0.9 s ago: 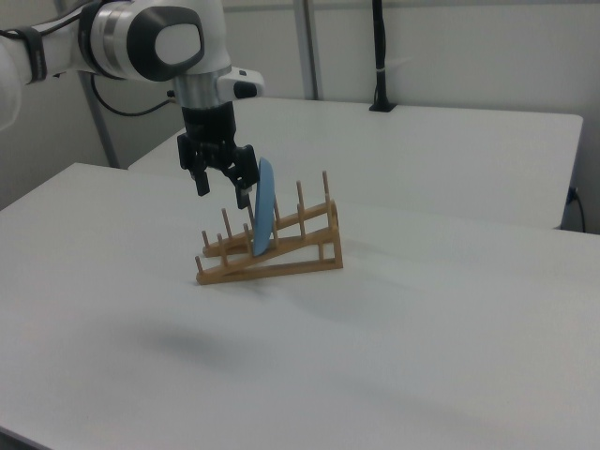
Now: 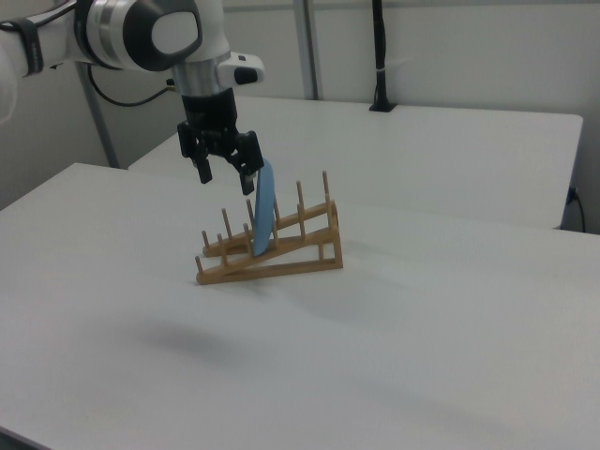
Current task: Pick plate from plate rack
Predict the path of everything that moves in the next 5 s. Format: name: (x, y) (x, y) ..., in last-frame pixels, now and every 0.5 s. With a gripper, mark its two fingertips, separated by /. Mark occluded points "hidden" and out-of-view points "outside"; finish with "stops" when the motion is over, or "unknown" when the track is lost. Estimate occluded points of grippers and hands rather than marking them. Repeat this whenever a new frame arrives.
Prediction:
blue plate: (263, 207) (263, 207) (263, 207) (263, 207) (262, 183) (260, 158) (257, 140) (233, 188) (220, 240) (245, 302) (266, 334)
gripper: (248, 192)/(209, 182) (242, 153)/(206, 159) (269, 157)/(242, 169) (273, 168)/(262, 174) (275, 165)/(272, 167) (277, 139)/(274, 141) (279, 111)/(276, 112) (269, 150)/(266, 149) (265, 250)/(261, 248) (292, 313)/(289, 311) (313, 329)/(287, 316)

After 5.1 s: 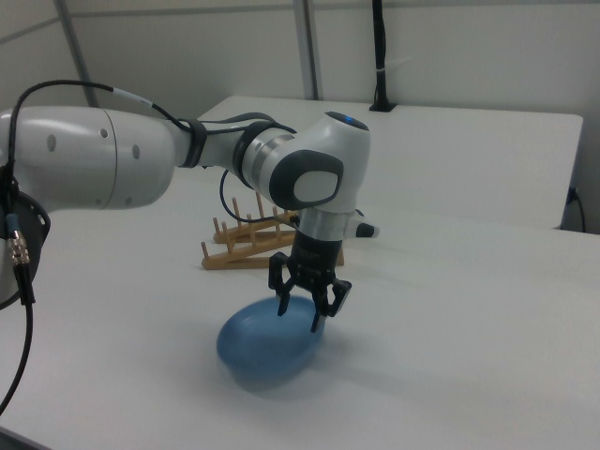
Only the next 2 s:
gripper: (314, 329)/(285, 315) (315, 303)/(278, 288) (271, 225)/(230, 216) (233, 200)/(192, 197) (232, 202)/(191, 198)

